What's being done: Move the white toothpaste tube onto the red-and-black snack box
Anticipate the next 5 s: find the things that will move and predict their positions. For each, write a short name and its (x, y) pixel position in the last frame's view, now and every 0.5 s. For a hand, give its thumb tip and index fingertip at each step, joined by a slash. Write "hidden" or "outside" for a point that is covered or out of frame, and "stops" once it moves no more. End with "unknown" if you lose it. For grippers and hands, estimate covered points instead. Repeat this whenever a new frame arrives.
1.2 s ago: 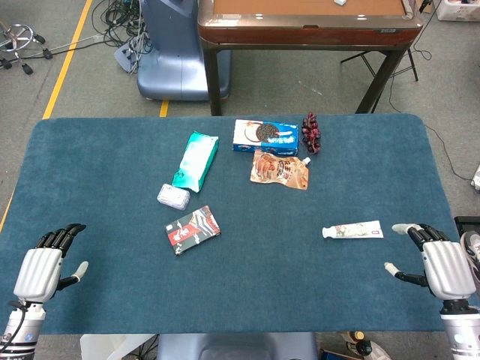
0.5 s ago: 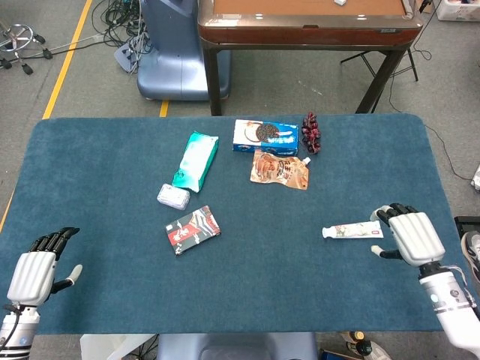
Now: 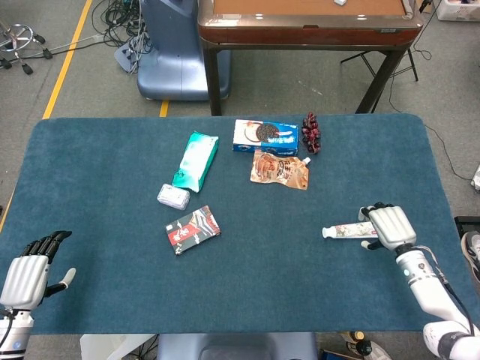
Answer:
white toothpaste tube: (354, 230) (354, 230) (353, 230) (348, 231) (335, 232) (310, 232) (286, 236) (269, 245) (261, 252) stops
left robot hand: (73, 270)/(71, 232) (72, 271)/(70, 233) (71, 271)/(68, 234) (71, 271)/(68, 234) (78, 266)/(79, 230) (106, 255)/(119, 220) (147, 254)/(173, 227) (187, 264)/(219, 252) (200, 261)/(230, 254) stops
right robot hand: (363, 243)/(361, 218) (349, 242)/(347, 219) (346, 238)/(344, 219) (340, 238)/(337, 221) (326, 235)/(322, 219) (300, 233)/(293, 217) (278, 239)/(265, 223) (261, 249)/(246, 233) (253, 256)/(237, 240) stops

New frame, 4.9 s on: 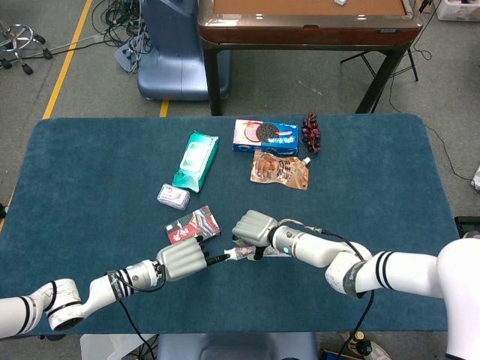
white toothpaste tube: (259, 252) (259, 252) (258, 251) (259, 250) (253, 251) (251, 248) (254, 238) (249, 233) (236, 243) stops
left robot hand: (200, 263)/(229, 256) (198, 263)/(227, 256) (199, 263)/(227, 256) (199, 263)/(229, 257) (197, 263)/(224, 257) (194, 261)/(221, 253) (186, 257)/(213, 247) (180, 258)/(206, 245) (168, 254)/(195, 237) (130, 243)/(152, 208) (89, 238)/(94, 199)
right robot hand: (251, 257)/(235, 241) (251, 256)/(235, 241) (251, 256)/(236, 241) (251, 256)/(237, 240) (253, 255)/(239, 241) (258, 253)/(241, 235) (262, 244)/(244, 225) (256, 239)/(238, 219) (261, 234)/(233, 195) (310, 215)/(293, 167) (363, 220)/(360, 173)

